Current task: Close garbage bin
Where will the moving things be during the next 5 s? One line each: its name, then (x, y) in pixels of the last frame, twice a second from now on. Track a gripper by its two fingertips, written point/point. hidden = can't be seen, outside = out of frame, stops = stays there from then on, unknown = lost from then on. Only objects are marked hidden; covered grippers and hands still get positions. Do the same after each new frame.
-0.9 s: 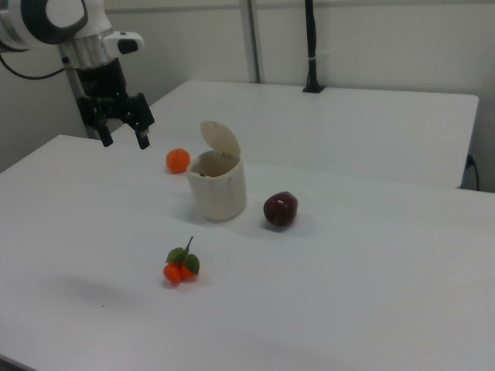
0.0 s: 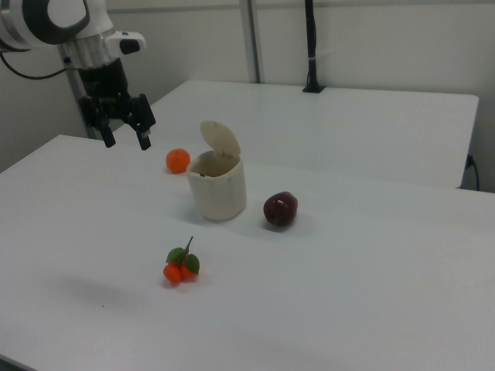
cream garbage bin lid: (220, 139) (220, 139) (220, 139) (220, 139) (220, 139) (220, 139) (220, 140) (219, 142) (218, 146) (216, 152) (215, 159)
gripper: (147, 148)/(115, 146) (139, 153)/(127, 152) (137, 154)/(137, 154) (169, 140)/(169, 140) (200, 118)/(200, 118) (217, 112)/(217, 112) (224, 115)/(224, 115) (225, 118)/(225, 118) (220, 140)/(220, 140) (214, 156)/(214, 156) (210, 167)/(210, 166)

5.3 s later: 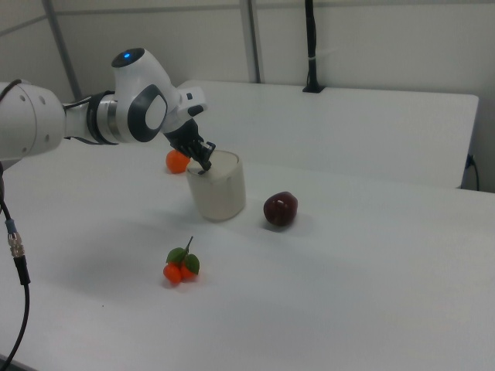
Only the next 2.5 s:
gripper: (210, 167)/(210, 167) (210, 167)/(210, 167) (210, 167)/(210, 167) (204, 152)/(204, 152) (157, 148)/(156, 148) (130, 153)/(126, 153)

